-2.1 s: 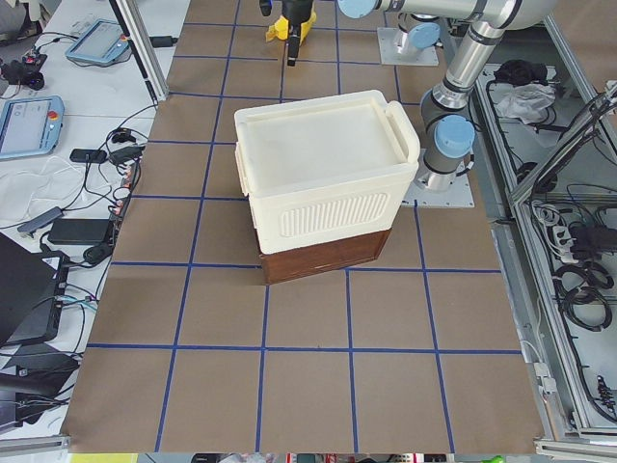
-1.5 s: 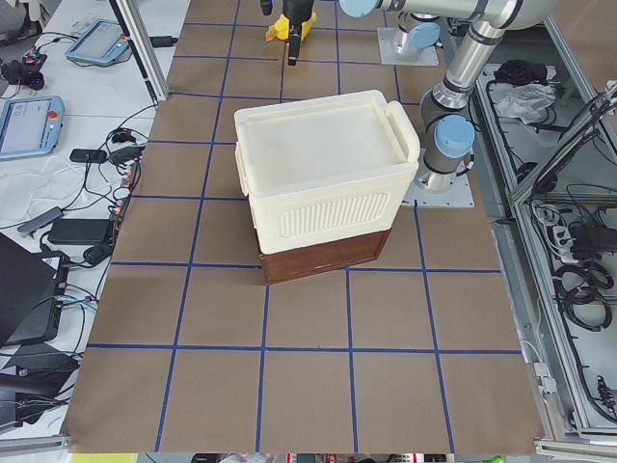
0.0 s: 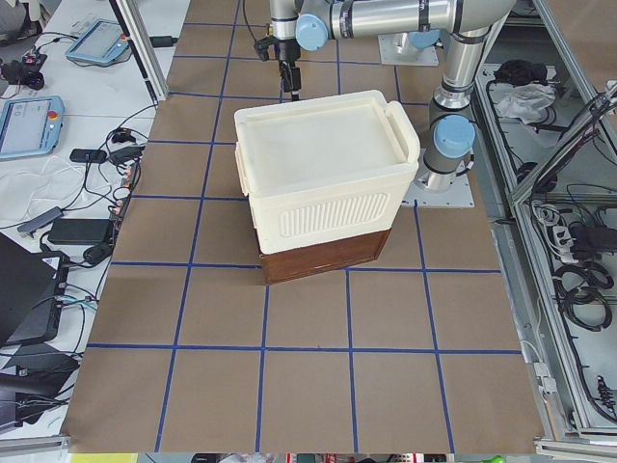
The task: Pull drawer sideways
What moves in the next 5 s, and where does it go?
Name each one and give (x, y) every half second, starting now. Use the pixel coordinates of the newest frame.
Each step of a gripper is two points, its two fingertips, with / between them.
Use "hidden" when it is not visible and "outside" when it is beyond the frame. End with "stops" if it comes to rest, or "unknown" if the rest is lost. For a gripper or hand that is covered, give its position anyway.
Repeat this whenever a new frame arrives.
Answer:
black robot gripper: (296, 100)/(288, 94) (298, 120)/(288, 115) (299, 136)/(286, 134) (295, 148)/(281, 149) (292, 157)/(278, 159) (290, 162)/(276, 164) stops

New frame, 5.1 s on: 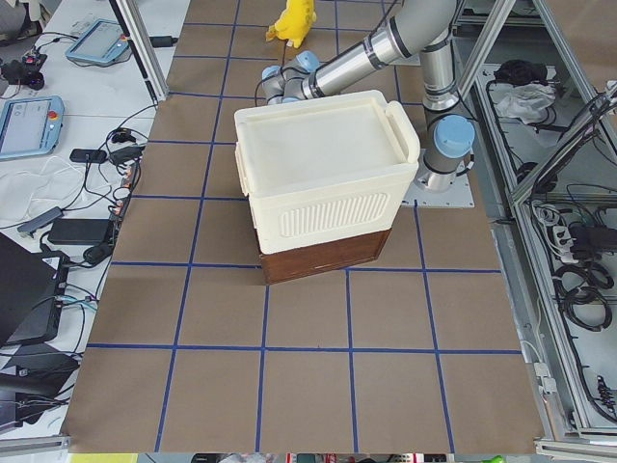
black robot gripper: (290, 165)/(276, 167) (287, 165)/(278, 167) (285, 164)/(279, 166) (284, 164)/(279, 165) (283, 163)/(278, 164) (282, 161)/(278, 162) (282, 159)/(278, 160) (281, 154)/(277, 155) (279, 147)/(275, 148) (279, 144)/(274, 145) (279, 141)/(274, 142)

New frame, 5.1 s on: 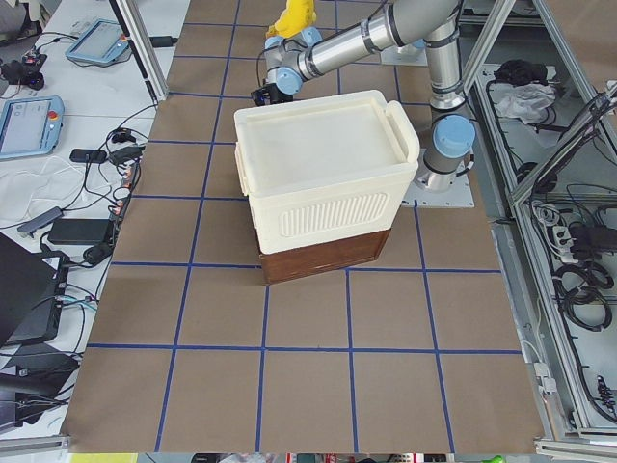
black robot gripper: (279, 141)/(274, 142) (280, 140)/(272, 141) (282, 139)/(271, 141) (283, 135)/(269, 137) (279, 119)/(268, 120) (276, 103)/(266, 104) (273, 84)/(269, 81) (274, 79)/(273, 74) (277, 81)/(278, 75) (280, 81)/(282, 75) (285, 80)/(287, 74)

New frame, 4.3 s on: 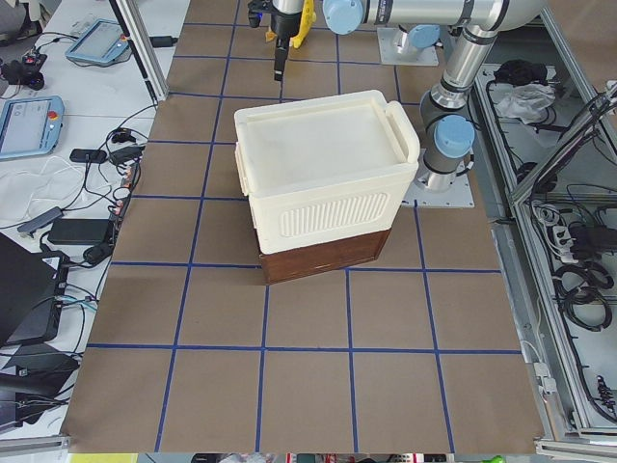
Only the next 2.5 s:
black robot gripper: (278, 81)/(280, 75) (282, 80)/(284, 74) (287, 79)/(289, 73) (292, 78)/(294, 72) (287, 79)/(289, 73) (281, 79)/(283, 73)

